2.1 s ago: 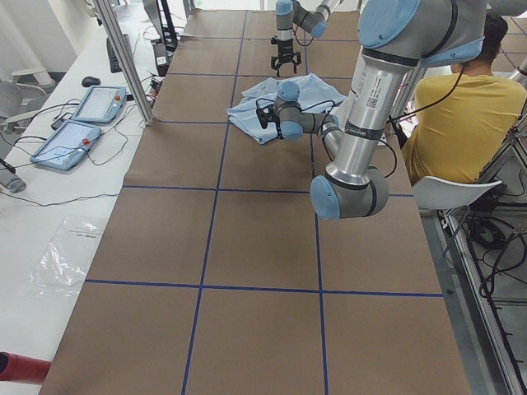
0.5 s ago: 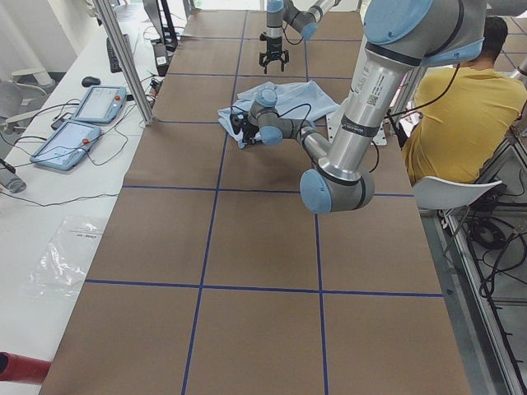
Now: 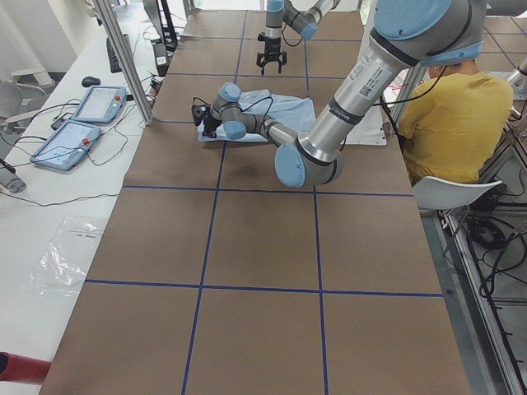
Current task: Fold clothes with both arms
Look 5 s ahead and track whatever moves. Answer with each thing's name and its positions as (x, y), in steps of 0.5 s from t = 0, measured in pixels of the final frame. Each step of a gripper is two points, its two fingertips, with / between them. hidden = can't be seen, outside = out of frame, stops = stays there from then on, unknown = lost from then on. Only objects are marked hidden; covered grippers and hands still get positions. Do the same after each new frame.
light blue shirt: (259, 118) (255, 119) (251, 121) stops
robot's left gripper: (207, 136)/(207, 135) (192, 130)/(191, 130) (205, 134)/(204, 118) (215, 136)/(214, 117) (218, 141)/(216, 122) (218, 142)/(216, 122) (218, 142)/(216, 123) (218, 140)/(216, 121) (218, 138)/(216, 118) (223, 135)/(221, 115) (224, 136)/(223, 116)
robot's right gripper: (264, 75)/(280, 73) (260, 84)/(276, 83) (270, 95)/(283, 93) (289, 107)/(292, 98) (293, 110)/(289, 99) (292, 113)/(287, 101) (289, 113)/(284, 101) (287, 103)/(282, 91) (292, 88)/(287, 76) (285, 97)/(281, 85) (273, 107)/(270, 94)

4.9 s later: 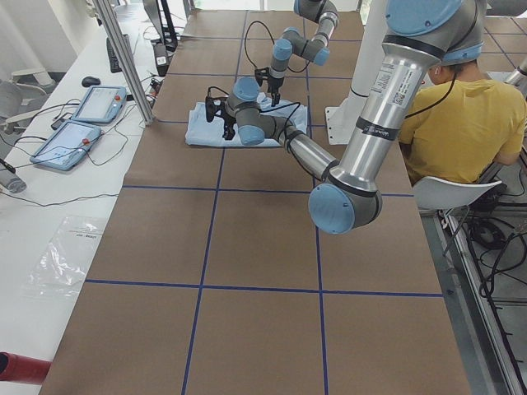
robot's left gripper: (224, 136)/(223, 116) (225, 136)/(223, 115) (225, 134)/(224, 114) (226, 132)/(224, 111) (226, 130)/(225, 109) stops
robot's right gripper: (274, 106)/(271, 93) (263, 105)/(260, 92) (262, 87)/(258, 75) (269, 89)/(269, 77) (285, 102)/(292, 92) (290, 106)/(304, 102) (292, 108)/(306, 107) (295, 110)/(308, 108) (295, 110)/(308, 108) (297, 110)/(304, 109) (299, 109)/(299, 109)

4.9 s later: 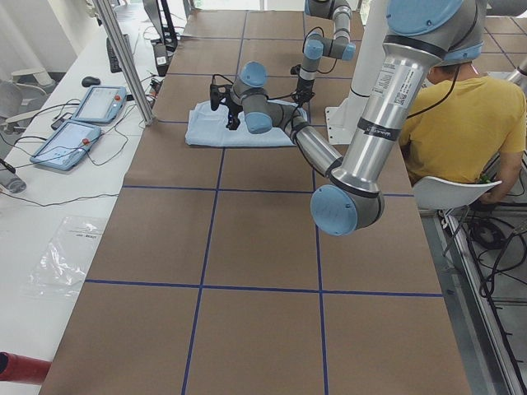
robot's left gripper: (228, 127)/(227, 106) (242, 126)/(237, 105) (282, 131)/(275, 113) (301, 135)/(292, 120) (307, 143)/(299, 130) (308, 145)/(299, 133) (307, 145)/(300, 135) (308, 145)/(302, 136) (307, 143)/(305, 140) (308, 130)/(308, 130) (313, 107)/(313, 107)
robot's right gripper: (299, 109)/(299, 109) (300, 107)/(300, 107) (301, 106)/(301, 106) (301, 105)/(302, 105) (302, 106)/(302, 106) (302, 106)/(302, 106) (302, 105)/(302, 105) (302, 104)/(303, 104) (303, 104)/(303, 104) (304, 101)/(305, 101) (310, 88)/(311, 88)

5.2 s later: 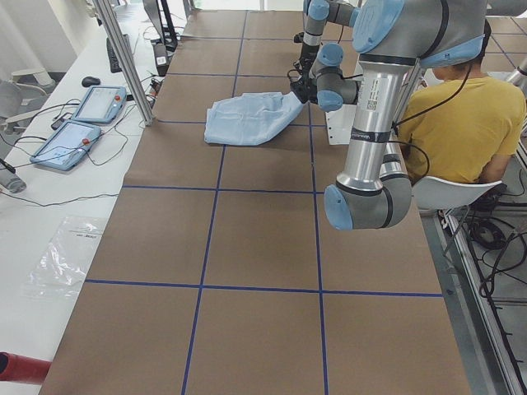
light blue shirt: (251, 118) (246, 119) (241, 121) (238, 120) (236, 120) stops
robot's left gripper: (308, 101)/(308, 101) (272, 101)/(272, 101) (238, 110)/(238, 110) (213, 119)/(213, 119) (204, 125)/(204, 124) (195, 130)/(193, 120) (186, 149)/(188, 138) (178, 184)/(185, 172) (173, 244)/(191, 222) (191, 263)/(209, 238) (205, 267)/(222, 242)
robot's right gripper: (305, 83)/(305, 83) (272, 79)/(273, 79) (239, 88)/(239, 88) (217, 94)/(218, 94) (211, 97)/(213, 97) (202, 89)/(214, 86) (210, 62)/(222, 58) (229, 34)/(235, 28) (244, 14)/(247, 8) (249, 12)/(251, 5) (251, 13)/(252, 7)

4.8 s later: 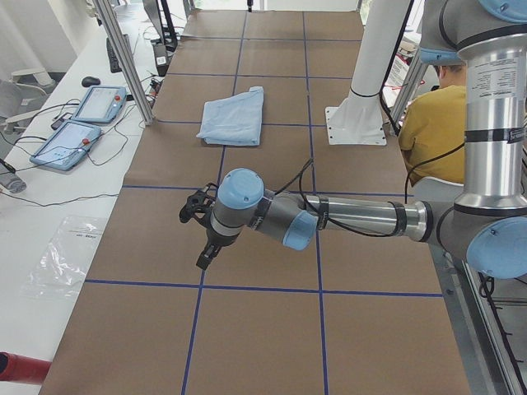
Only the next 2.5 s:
robot's left gripper: (204, 263)/(222, 238) (204, 277)/(220, 251) (197, 276)/(213, 250) (204, 273)/(219, 247) (210, 271)/(226, 245) (218, 270)/(233, 244)

